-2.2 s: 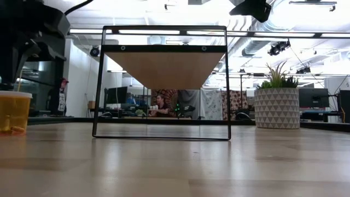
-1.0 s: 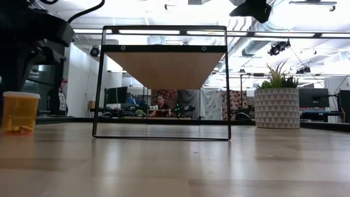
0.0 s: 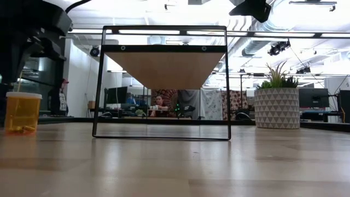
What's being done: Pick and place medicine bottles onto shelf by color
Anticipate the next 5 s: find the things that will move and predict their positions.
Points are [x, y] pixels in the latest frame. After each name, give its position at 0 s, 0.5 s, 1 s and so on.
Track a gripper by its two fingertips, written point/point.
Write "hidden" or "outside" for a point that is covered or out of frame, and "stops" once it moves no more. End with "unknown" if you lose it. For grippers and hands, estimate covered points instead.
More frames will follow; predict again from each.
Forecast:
orange pill bottle: [22, 113] [22, 113] [22, 113] [22, 113] [22, 113] [22, 113] [22, 113] [22, 113] [22, 113] [15, 103] [48, 60]
robot's left gripper: [15, 71]/[15, 71] [19, 71]/[19, 71] [26, 74]/[15, 69] [22, 78]/[5, 69] [24, 78]/[13, 70] [34, 67]/[40, 53] [23, 79]/[41, 65] [20, 100]/[37, 88] [20, 114]/[31, 111] [21, 108]/[26, 107] [30, 57]/[34, 50]

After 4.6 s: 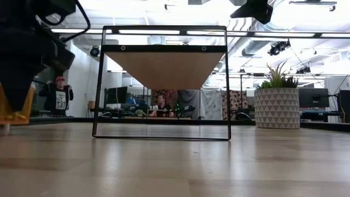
orange pill bottle: [14, 101] [56, 50] [104, 9] [143, 29] hidden hidden hidden hidden hidden hidden hidden
robot's left gripper: [17, 103]/[22, 101] [41, 43]/[45, 34] [110, 11]/[112, 1] [150, 40]/[152, 37] [151, 58]/[151, 56] [151, 58]/[150, 56] [146, 43]/[148, 35] outside outside outside outside

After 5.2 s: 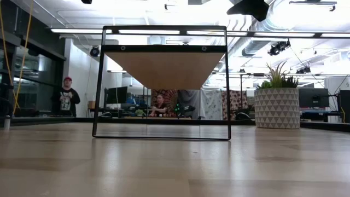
red pill bottle: hidden hidden hidden hidden hidden hidden hidden hidden hidden [183, 9] [176, 2]
robot's right gripper: outside/[228, 13] outside/[227, 12] outside/[304, 37] outside outside outside [332, 20]/[330, 31] outside [186, 9]/[187, 14] [186, 5]/[186, 11] outside/[183, 1]

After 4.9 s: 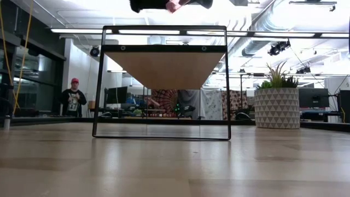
robot's left gripper: outside [182, 3]/outside outside outside [181, 0]/outside outside outside outside outside outside outside
robot's right gripper: outside/[183, 3] outside outside outside outside outside outside outside outside outside outside

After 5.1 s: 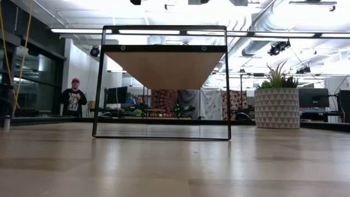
robot's right gripper: outside outside outside outside outside outside [165, 45]/[167, 49] [171, 55]/[173, 58] [172, 59]/[175, 61] [172, 58]/[178, 62] [176, 44]/[183, 50]

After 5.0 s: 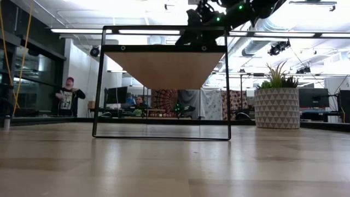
robot's right gripper: [176, 44]/[183, 50] [173, 47]/[174, 48] [177, 55]/[177, 55] [177, 57]/[177, 57] [177, 51]/[177, 51] outside outside outside outside outside outside

